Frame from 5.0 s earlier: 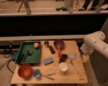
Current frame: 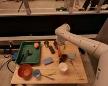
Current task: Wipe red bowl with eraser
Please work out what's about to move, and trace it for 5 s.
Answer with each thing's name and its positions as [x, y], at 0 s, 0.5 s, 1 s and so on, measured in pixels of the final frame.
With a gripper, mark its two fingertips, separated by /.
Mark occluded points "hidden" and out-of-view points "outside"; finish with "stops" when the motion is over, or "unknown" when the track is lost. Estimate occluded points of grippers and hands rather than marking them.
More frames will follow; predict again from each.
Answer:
robot's right gripper: [61, 52]/[56, 43] [58, 52]/[54, 43] [58, 53]/[53, 44] [58, 53]/[54, 45] [57, 53]/[53, 45] [56, 53]/[53, 45] [54, 56]/[53, 47] [54, 57]/[53, 47] [53, 58]/[53, 49] [53, 58]/[54, 49] [52, 58]/[53, 50]

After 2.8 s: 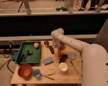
robot's right gripper: [55, 55]/[53, 46] [54, 57]/[53, 47] [53, 58]/[52, 48] [53, 58]/[53, 49] [53, 58]/[53, 50] [51, 58]/[52, 50] [51, 58]/[53, 50] [49, 57]/[52, 49] [47, 55]/[49, 50] [46, 55]/[48, 51] [47, 53]/[48, 52]

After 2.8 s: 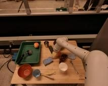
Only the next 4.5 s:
dark rectangular eraser: [51, 50] [51, 50] [51, 50] [51, 50] [51, 50] [50, 50] [50, 50] stops
robot's right gripper: [51, 58]/[53, 50] [50, 57]/[52, 49] [47, 56]/[50, 49] [47, 54]/[48, 51] [47, 54]/[48, 51] [47, 53]/[48, 52] [48, 52]/[48, 52] [49, 52]/[49, 52] stops

